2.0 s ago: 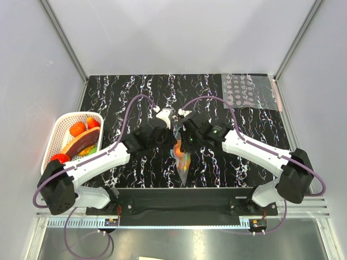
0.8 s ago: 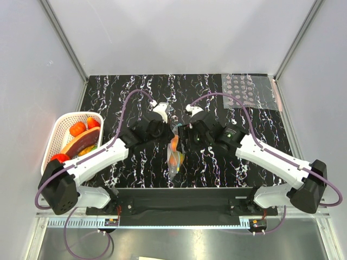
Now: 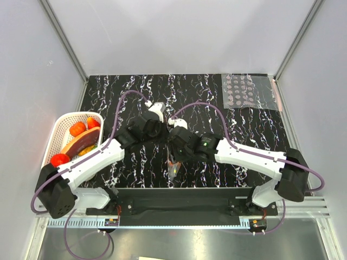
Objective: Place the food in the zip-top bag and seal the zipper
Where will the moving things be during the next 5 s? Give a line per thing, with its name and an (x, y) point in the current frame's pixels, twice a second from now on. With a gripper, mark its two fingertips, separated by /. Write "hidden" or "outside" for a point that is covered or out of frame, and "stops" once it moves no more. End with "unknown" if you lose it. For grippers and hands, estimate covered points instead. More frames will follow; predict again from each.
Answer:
clear zip-top bag with blue zipper: (175, 152) (174, 153) (194, 158) (196, 159) (179, 157) (179, 158) (178, 157) (178, 157) (179, 156) (185, 158) (185, 158)
peach: (176, 146) (174, 148) (194, 149) (196, 150) (177, 149) (175, 151) (174, 150) (175, 149) (177, 147) (180, 147) (181, 147)
green and orange mango: (175, 160) (173, 161) (194, 165) (196, 166) (177, 166) (177, 167) (177, 166) (179, 164) (178, 163) stops
robot's left gripper: (171, 136)/(171, 136) (166, 135)/(173, 135) (153, 131)/(165, 132) (149, 133)/(162, 134) (153, 138)/(166, 139) (161, 140)/(174, 141) (169, 141)/(169, 141) (170, 141)/(170, 141) (166, 139)/(168, 139) (154, 127)/(169, 130) (127, 122)/(147, 120)
robot's right gripper: (170, 158)/(178, 156) (176, 156)/(176, 156) (196, 158)/(196, 158) (197, 159)/(197, 159) (183, 158)/(183, 158) (182, 160)/(182, 160) (180, 161)/(186, 158) (180, 150)/(188, 146) (190, 145)/(190, 145) stops

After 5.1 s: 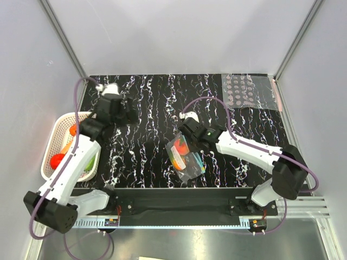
clear zip-top bag with blue zipper: (185, 158) (181, 160) (180, 160) (179, 160) (178, 156) (179, 151) (180, 152) (182, 151) (184, 152) stops
small orange pumpkin: (78, 129) (78, 129) (78, 129) (73, 122) (102, 116) (146, 120) (161, 130) (171, 131) (176, 140) (180, 143) (180, 147)
peach: (182, 147) (181, 148) (180, 149) (179, 150) (176, 147) (175, 144) (176, 145) (177, 147) (179, 147) (181, 147) (182, 147)
green and orange mango: (177, 161) (172, 161) (171, 161) (171, 161) (173, 160) (180, 159) (182, 159) (185, 157) (187, 157) stops
robot's left gripper: (115, 120)/(135, 115) (76, 131)/(91, 118) (71, 136)/(84, 124) (69, 132)/(79, 121) (107, 119)/(121, 112) (137, 126)/(152, 124) (158, 131)/(171, 135) (168, 135)/(180, 139) (173, 142)/(185, 148) (175, 143)/(187, 151) (176, 145)/(187, 155)
robot's right gripper: (193, 147)/(193, 147) (191, 151)/(191, 151) (189, 151)/(189, 151) (189, 152)/(189, 152) (185, 146)/(185, 146) (183, 142)/(183, 142) (183, 143)/(183, 143) (184, 142)/(184, 142) (187, 144)/(187, 144) (191, 145)/(191, 145) (189, 143)/(189, 143)

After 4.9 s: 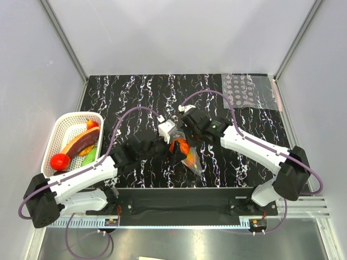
clear zip-top bag with blue zipper: (186, 152) (188, 153) (192, 152) (193, 151) stops
small orange pumpkin: (179, 147) (184, 146) (189, 151) (190, 151) (187, 151) (188, 152) (190, 152) (192, 153) (195, 154) stops
peach: (182, 147) (184, 146) (186, 145) (187, 145) (185, 144) (186, 145) (187, 144) (188, 144) (187, 144) stops
green and orange mango: (189, 158) (190, 158) (195, 155) (196, 155) (196, 153) stops
robot's left gripper: (176, 146)/(186, 156) (179, 143)/(189, 154) (183, 148)/(192, 160) (183, 147)/(193, 160) (178, 141)/(189, 153) (183, 145)/(185, 147) (191, 151)/(191, 151) (188, 145)/(189, 146) (190, 148)/(190, 148) (167, 148)/(177, 151) (168, 148)/(178, 148)
robot's right gripper: (189, 143)/(189, 143) (193, 141)/(193, 141) (193, 140)/(193, 140) (193, 140)/(193, 140) (192, 139)/(192, 139) (193, 139)/(193, 139) (193, 139)/(193, 139) (195, 139)/(195, 139) stops

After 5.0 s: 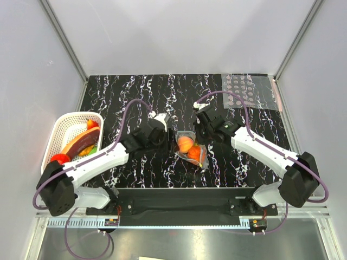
clear zip-top bag with blue zipper: (191, 149) (192, 148) (188, 151) (184, 149) (185, 149) (185, 150) (185, 150) (185, 151) (186, 149) (188, 146) (189, 147)
small orange pumpkin: (195, 153) (195, 154) (189, 158) (186, 156) (186, 157) (187, 158) (186, 159) (186, 158) (186, 156) (187, 152) (186, 150)
peach: (185, 144) (187, 143) (188, 140) (186, 138) (187, 139) (187, 141) (187, 143) (187, 143) (188, 141) (191, 138) (195, 141)
green and orange mango: (195, 151) (195, 150) (189, 152) (185, 150) (185, 151) (185, 151) (184, 152) (184, 152) (185, 151) (189, 148) (191, 148)
robot's left gripper: (169, 148)/(179, 148) (184, 146)/(184, 146) (187, 140)/(187, 140) (183, 136)/(183, 136) (186, 137)/(186, 137) (185, 139)/(185, 139) (185, 139)/(185, 139) (187, 138)/(187, 138) (176, 137)/(188, 134) (164, 151)/(177, 160) (162, 146)/(173, 160)
robot's right gripper: (196, 141)/(196, 141) (194, 142)/(194, 142) (188, 145)/(188, 145) (187, 145)/(190, 144) (186, 146)/(186, 146) (184, 147)/(190, 146) (183, 149)/(192, 147) (184, 150)/(190, 148) (190, 149)/(190, 149) (189, 139)/(189, 139) (191, 139)/(191, 139)

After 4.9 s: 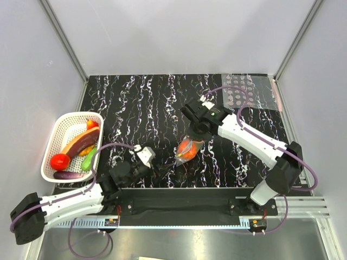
clear zip-top bag with blue zipper: (190, 146) (188, 148) (188, 149) (191, 152) (186, 150) (181, 148) (182, 149) (182, 151) (181, 151) stops
small orange pumpkin: (187, 150) (184, 151) (184, 151) (184, 154) (179, 150) (179, 154) (179, 155) (179, 155) (178, 154) (176, 154) (175, 153)
peach: (196, 140) (195, 142) (195, 143) (199, 147) (194, 145) (188, 143) (189, 144) (190, 145) stops
green and orange mango: (191, 148) (190, 149) (190, 150) (191, 153) (187, 151) (182, 151) stops
robot's left gripper: (162, 149)/(173, 163) (169, 147)/(178, 160) (177, 152)/(177, 152) (177, 161)/(177, 161) (172, 154)/(172, 154) (173, 145)/(173, 145) (174, 146)/(174, 146) (173, 148)/(173, 148) (172, 149)/(172, 149) (171, 149)/(171, 149) (168, 147)/(168, 147)
robot's right gripper: (192, 139)/(192, 139) (190, 140)/(190, 140) (190, 140)/(190, 140) (194, 138)/(207, 141) (185, 143)/(196, 136) (175, 150)/(178, 143) (170, 149)/(171, 142) (168, 150)/(168, 142) (168, 149)/(168, 147) stops

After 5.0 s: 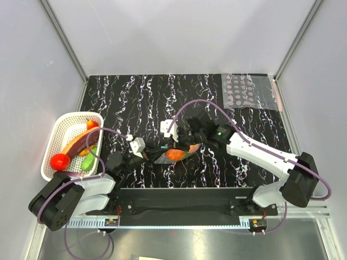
clear zip-top bag with blue zipper: (179, 150) (175, 147) (163, 143) (158, 144) (159, 144) (160, 143) (162, 142) (163, 143) (175, 125) (189, 124) (195, 124)
small orange pumpkin: (175, 153) (166, 146) (154, 140) (150, 140) (151, 140) (152, 139) (153, 138) (153, 139) (170, 121) (187, 116) (195, 118)
peach: (191, 145) (183, 148) (169, 146) (165, 146) (167, 147) (169, 143) (169, 141) (169, 143) (182, 131) (192, 129) (197, 131)
green and orange mango: (182, 153) (173, 152) (159, 150) (155, 151) (156, 152) (158, 151) (158, 150) (158, 151) (173, 135) (178, 128) (184, 127)
robot's left gripper: (168, 147)/(168, 147) (161, 139)/(161, 139) (145, 128)/(145, 128) (139, 129)/(139, 129) (141, 130)/(141, 130) (143, 129)/(143, 129) (143, 128)/(143, 128) (144, 128)/(144, 128) (133, 125)/(146, 128) (130, 131)/(146, 133) (126, 134)/(140, 135)
robot's right gripper: (168, 146)/(168, 146) (170, 141)/(170, 141) (172, 137)/(172, 137) (175, 141)/(175, 141) (181, 145)/(182, 144) (170, 139)/(173, 131) (164, 132)/(168, 124) (165, 132)/(165, 131) (181, 118)/(181, 118) (191, 119)/(206, 112) (217, 124)/(235, 122)

